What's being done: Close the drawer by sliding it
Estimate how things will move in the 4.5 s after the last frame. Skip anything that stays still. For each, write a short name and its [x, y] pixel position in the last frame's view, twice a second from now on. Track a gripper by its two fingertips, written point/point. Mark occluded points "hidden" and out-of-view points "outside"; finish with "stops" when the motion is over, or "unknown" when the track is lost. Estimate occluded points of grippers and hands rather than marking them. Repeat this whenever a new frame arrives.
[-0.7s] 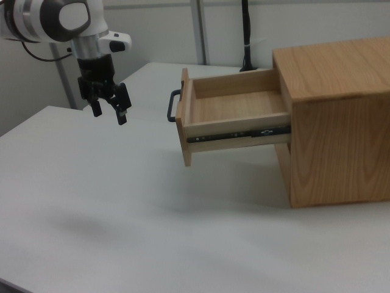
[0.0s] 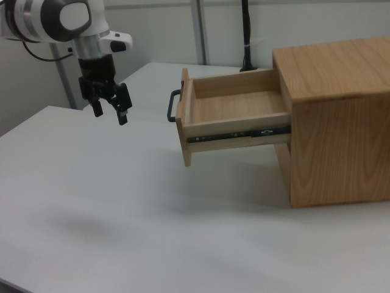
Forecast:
wooden drawer with black handle: [232, 112] [232, 112] [241, 111] [262, 109] [283, 107] [307, 104] [330, 101] stops
gripper: [123, 124]/[101, 117] [119, 126]/[110, 121] [135, 121]/[134, 119] [169, 124]/[168, 123] [214, 113]/[214, 112] [252, 110]/[251, 109] [271, 110]/[270, 108] [268, 106]/[267, 104] [195, 104]/[194, 103] [145, 114]/[131, 110]

